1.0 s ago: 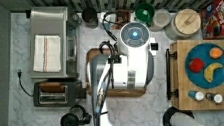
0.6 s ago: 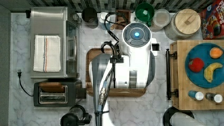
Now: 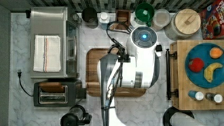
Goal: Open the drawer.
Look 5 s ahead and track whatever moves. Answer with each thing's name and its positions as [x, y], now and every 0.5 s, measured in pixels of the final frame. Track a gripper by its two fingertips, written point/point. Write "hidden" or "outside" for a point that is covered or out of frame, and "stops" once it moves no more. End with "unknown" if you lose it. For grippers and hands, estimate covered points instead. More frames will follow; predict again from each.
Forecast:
robot gripper: [132, 49]/[145, 51] [144, 53]/[156, 57] [163, 57]/[175, 60] [177, 62]/[188, 62] [183, 68]/[193, 62] [183, 71]/[191, 63] [178, 75]/[185, 67] [170, 79]/[177, 70] [169, 79]/[176, 71] [167, 79]/[174, 72] [166, 78]/[173, 73]

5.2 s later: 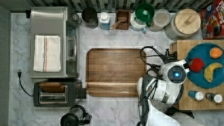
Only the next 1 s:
wooden drawer with black handle: [194, 74] [184, 75] [178, 75]
robot gripper: [165, 77]/[172, 73] [154, 77]/[160, 73] [148, 77]/[153, 73]

